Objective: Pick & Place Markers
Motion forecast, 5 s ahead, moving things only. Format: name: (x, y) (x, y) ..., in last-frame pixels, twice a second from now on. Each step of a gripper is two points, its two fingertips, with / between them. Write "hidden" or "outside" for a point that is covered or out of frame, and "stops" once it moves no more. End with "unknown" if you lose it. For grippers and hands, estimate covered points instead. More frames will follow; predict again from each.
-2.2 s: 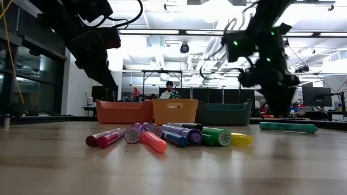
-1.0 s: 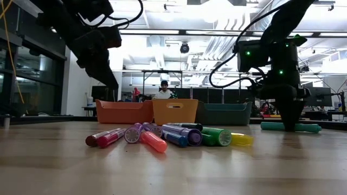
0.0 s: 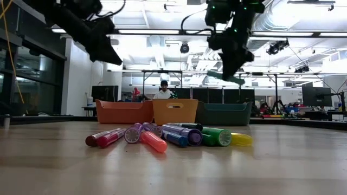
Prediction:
teal marker: (226, 77) (221, 73) (217, 85) (212, 87) (219, 96) hidden hidden hidden hidden hidden hidden
robot's left gripper: (121, 64)/(122, 62) (115, 57)/(116, 54) (113, 56)/(113, 53) (114, 57)/(115, 54) (113, 59)/(115, 56) (115, 56)/(117, 52) (112, 50)/(112, 45) (102, 42)/(101, 37) (92, 31)/(92, 25) (89, 26)/(89, 20) (89, 26)/(89, 20)
robot's right gripper: (225, 81)/(227, 82) (219, 76)/(221, 77) (217, 88)/(218, 88) (214, 90)/(213, 90) (221, 98)/(220, 98) (228, 102)/(225, 100) (212, 77)/(216, 79) (214, 68)/(220, 72) (234, 90)/(241, 94) (234, 109)/(243, 114) (228, 115)/(237, 120)

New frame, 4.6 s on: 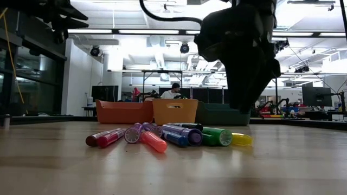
yellow highlighter: (236, 139) (236, 139) (236, 139) (236, 139) (237, 139) (248, 138) (262, 138) (267, 138) stops
robot's left gripper: (89, 26)/(89, 20) (89, 26)/(89, 20) (89, 26)/(89, 20) (89, 26)/(89, 20) (89, 26)/(89, 20) (89, 26)/(89, 20) (86, 30)/(86, 24) (86, 31)/(86, 25) (86, 36)/(86, 30) stops
robot's right gripper: (234, 110)/(242, 114) (225, 114)/(234, 119) (222, 127)/(232, 130) (218, 126)/(228, 129) (217, 127)/(227, 130) (230, 140)/(240, 142) (251, 146)/(251, 143) (222, 118)/(230, 121) (242, 105)/(256, 108) (251, 112)/(270, 114) (256, 141)/(278, 143)

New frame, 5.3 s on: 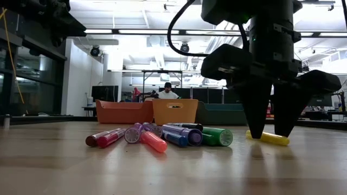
yellow highlighter: (267, 138) (268, 137) (264, 136) (238, 127) (188, 95) (176, 88) hidden hidden hidden hidden hidden
robot's right gripper: (265, 151)/(286, 152) (273, 152)/(275, 152) (265, 150)/(267, 150) (236, 130)/(237, 130) (186, 94)/(187, 95) (177, 89)/(178, 90) (172, 96)/(173, 96) (172, 99)/(175, 101) (169, 98)/(175, 101) (169, 84)/(178, 89) (175, 71)/(185, 76)

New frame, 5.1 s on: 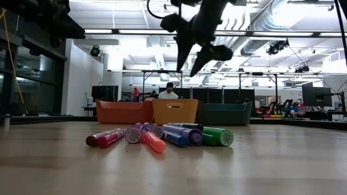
thick green highlighter: (215, 135) (222, 134) (250, 133) (274, 133) (294, 132) (305, 132) (306, 132) (297, 122) (288, 113) (255, 87) (224, 73)
thin green-capped marker: (201, 138) (210, 136) (231, 135) (249, 134) (260, 133) (266, 132) stops
black Expo marker: (184, 127) (189, 132) (206, 133) (225, 133) (242, 132) (252, 131) stops
thick purple marker: (183, 134) (184, 134) (198, 134) (187, 134) (197, 134) (189, 134) (196, 134) stops
robot's right gripper: (179, 71)/(190, 76) (188, 64)/(202, 72) (226, 90)/(241, 91) (249, 116)/(261, 114) (278, 131)/(289, 130) (295, 142)/(302, 142) (295, 143)/(299, 142) (295, 143)/(298, 143) (292, 130)/(294, 130) (243, 84)/(245, 85) (222, 75)/(223, 75)

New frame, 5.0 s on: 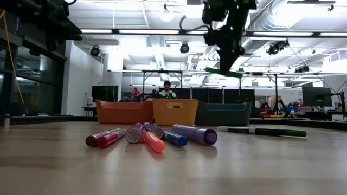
thick green highlighter: (224, 73) (216, 95) (221, 107) hidden hidden hidden hidden hidden hidden hidden hidden
robot's right gripper: (222, 75)/(223, 75) (216, 97)/(216, 96) (221, 111)/(220, 110) (224, 111)/(224, 109) (218, 95)/(221, 95) (231, 102)/(233, 103) (245, 119)/(248, 117) (246, 125)/(249, 123) (245, 124)/(248, 122) (245, 124)/(248, 122) (245, 129)/(248, 126)

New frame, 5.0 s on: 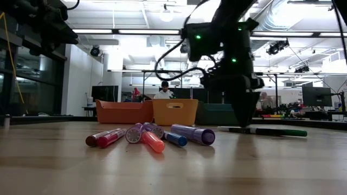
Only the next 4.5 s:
thin green-capped marker: (268, 132) (285, 131) (285, 131) (285, 131) (287, 132) (287, 132) (252, 106) (192, 54) (170, 28) (166, 21)
black Expo marker: (256, 131) (268, 133) stops
robot's left gripper: (78, 43)/(78, 38) (78, 43)/(78, 38) (77, 43)/(77, 38) (76, 44)/(76, 39) (76, 44)/(76, 38) (76, 44)/(76, 38) (76, 44)/(76, 39) (87, 26)/(87, 21) (97, 11)/(96, 5) (117, 8)/(115, 2)
robot's right gripper: (245, 129)/(248, 126) (255, 142)/(259, 139) (262, 143)/(265, 139) (279, 143)/(281, 139) (285, 144)/(285, 142) (283, 144)/(283, 143) (246, 110)/(247, 110) (186, 51)/(186, 52) (167, 22)/(167, 23) (165, 17)/(165, 18)

